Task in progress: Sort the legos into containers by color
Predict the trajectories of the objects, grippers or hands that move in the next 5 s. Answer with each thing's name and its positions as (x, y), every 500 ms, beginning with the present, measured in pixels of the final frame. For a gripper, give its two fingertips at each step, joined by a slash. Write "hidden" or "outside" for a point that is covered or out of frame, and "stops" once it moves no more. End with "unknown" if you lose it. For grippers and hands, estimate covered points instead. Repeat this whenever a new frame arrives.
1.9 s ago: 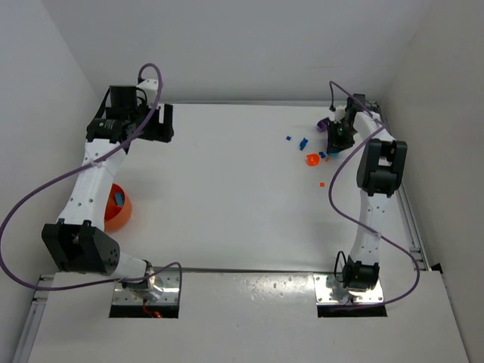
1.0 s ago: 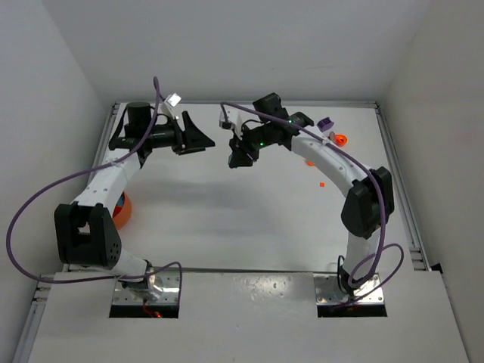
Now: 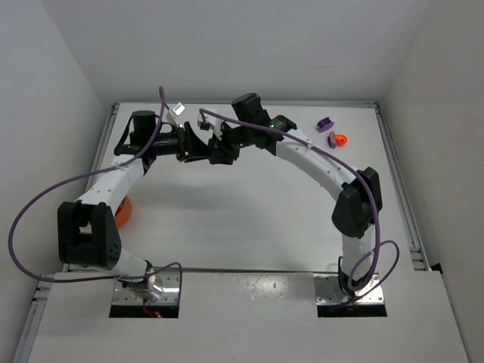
teal lego brick: hidden (206, 153) (148, 161) (119, 181) (110, 187) (115, 194) stops
robot's left gripper: (212, 155)/(216, 153) (207, 149)/(210, 149) (145, 156)/(150, 156) (115, 180)/(122, 179) (107, 184)/(114, 183) (103, 189)/(126, 189) (100, 137)/(129, 135) (133, 113)/(160, 116) (141, 117)/(166, 121) (141, 118)/(167, 122) (142, 126)/(168, 129)
robot's right gripper: (210, 161)/(212, 153) (214, 159)/(221, 143) (286, 148)/(304, 136) (291, 154)/(310, 144) (291, 154)/(310, 144) (293, 154)/(312, 144) (317, 142)/(340, 134) (330, 127)/(352, 121) (318, 128)/(338, 125) (320, 146)/(334, 143) (327, 148)/(331, 147)

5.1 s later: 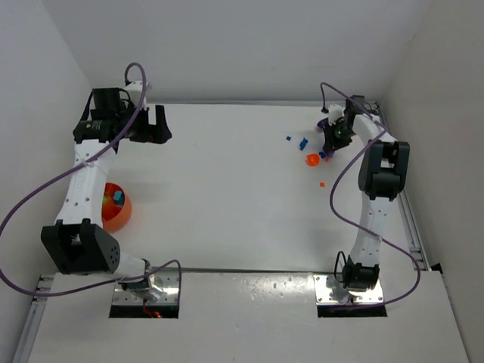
flat purple lego piece: (329, 150) (282, 154) (235, 158) (218, 160) (202, 159) (123, 150) (100, 177) (97, 182) (101, 185) (107, 188) hidden
robot's left gripper: (147, 131)/(171, 134) (191, 148)/(203, 153) (211, 147)/(218, 150) (216, 154)/(218, 155) (200, 150)/(202, 151) (115, 148)/(122, 146) (94, 177)/(101, 174) (90, 179)/(98, 177) (95, 183)/(102, 181) (95, 184)/(108, 181) (112, 144)/(132, 143)
robot's right gripper: (326, 152)/(330, 150) (259, 147)/(260, 144) (223, 157)/(223, 156) (217, 161)/(216, 160) (224, 169)/(226, 164) (253, 160)/(261, 151) (254, 157)/(263, 148) (254, 158)/(263, 148) (254, 158)/(263, 149) (255, 158)/(263, 149) (268, 146)/(281, 138)

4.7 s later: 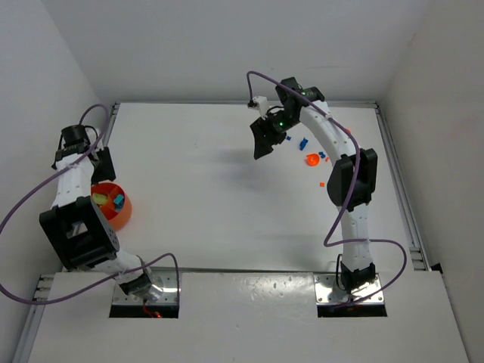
chunky rounded purple lego: hidden (324, 124) (324, 124) (327, 125) (327, 126) hidden (290, 139) (255, 143) (232, 147) (219, 147) (207, 146)
robot's left gripper: (99, 181)/(112, 179) (130, 121)/(157, 125) (149, 121)/(175, 128) (147, 121)/(173, 127) (147, 122)/(174, 128) (147, 122)/(174, 128) (155, 139)/(179, 143) (176, 149)/(191, 148) (191, 154)/(203, 153) (194, 152)/(206, 153) (200, 155)/(210, 155)
robot's right gripper: (255, 158)/(264, 148) (292, 130)/(310, 124) (308, 111)/(331, 108) (320, 120)/(341, 113) (315, 128)/(333, 120) (317, 132)/(331, 124) (308, 144)/(316, 139) (250, 148)/(252, 139) (222, 161)/(221, 148) (212, 167)/(211, 153) (208, 165)/(210, 152)

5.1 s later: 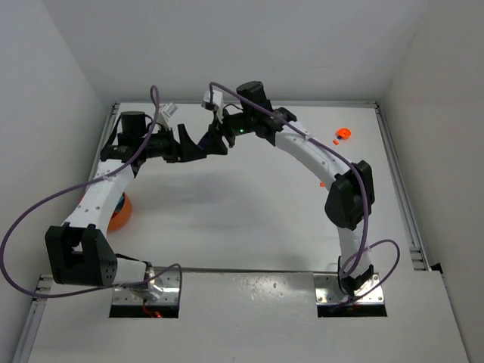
chunky rounded purple lego: (204, 144) (207, 154) (209, 144) (209, 141) (210, 140) (211, 141) (199, 143) (164, 147) (128, 151) (101, 160) (101, 167)
robot's left gripper: (195, 155)/(206, 155) (190, 150)/(203, 151) (179, 159)/(197, 170) (188, 146)/(204, 153) (194, 139)/(210, 146) (197, 137)/(212, 144) (203, 137)/(214, 142) (205, 139)/(212, 142) (151, 137)/(160, 138) (94, 163)/(103, 166) (98, 170)/(104, 174)
robot's right gripper: (202, 152)/(205, 140) (204, 161)/(208, 151) (205, 147)/(210, 147) (205, 138)/(207, 143) (207, 138)/(208, 145) (207, 139)/(208, 146) (207, 139)/(208, 147) (208, 137)/(209, 147) (249, 125)/(251, 136) (256, 139)/(265, 137) (256, 137)/(266, 135)

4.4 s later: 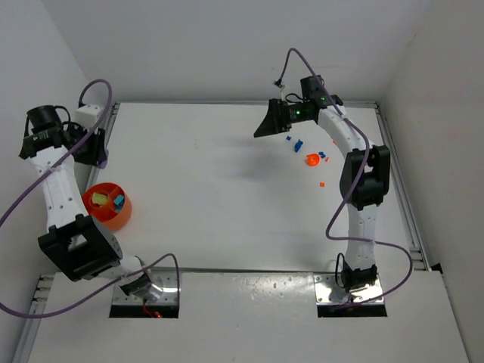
chunky rounded purple lego: (101, 158) (101, 165) (100, 172) (100, 179) (99, 180) (99, 183) (100, 186) (100, 187) (99, 187) (101, 190) (105, 195)
robot's left gripper: (96, 155)/(105, 157) (98, 171)/(104, 175) (99, 175)/(105, 180) (98, 177)/(103, 182) (97, 178)/(102, 183) (96, 181)/(101, 186) (98, 184)/(103, 189) (97, 184)/(102, 188) (95, 183)/(101, 188) (98, 187)/(103, 192) (94, 182)/(109, 194)

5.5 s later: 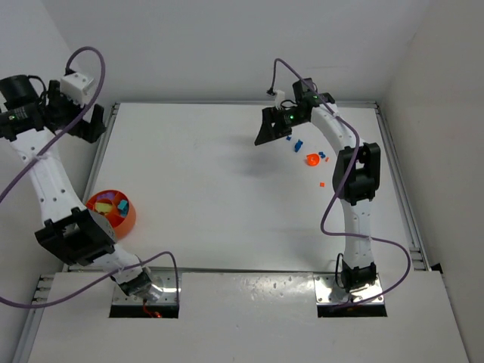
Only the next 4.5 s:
orange D-shaped lego: (312, 160) (312, 160) (312, 160) (312, 160) (308, 162) (247, 147) (225, 146) (220, 151) hidden hidden
robot's left gripper: (80, 112)/(106, 127) (168, 129)/(187, 140) (180, 135)/(198, 146) (180, 135)/(198, 147) (184, 158)/(202, 168) (205, 155)/(218, 160) (213, 149)/(222, 154) (216, 148)/(217, 149) (202, 153)/(202, 153) (127, 166)/(127, 166)
robot's right gripper: (256, 144)/(267, 140) (299, 151)/(313, 145) (311, 149)/(319, 144) (314, 162)/(319, 158) (312, 163)/(312, 162) (244, 148)/(244, 147) (229, 148)/(229, 147) (224, 152)/(224, 152) (222, 151)/(227, 141) (234, 146)/(241, 135)

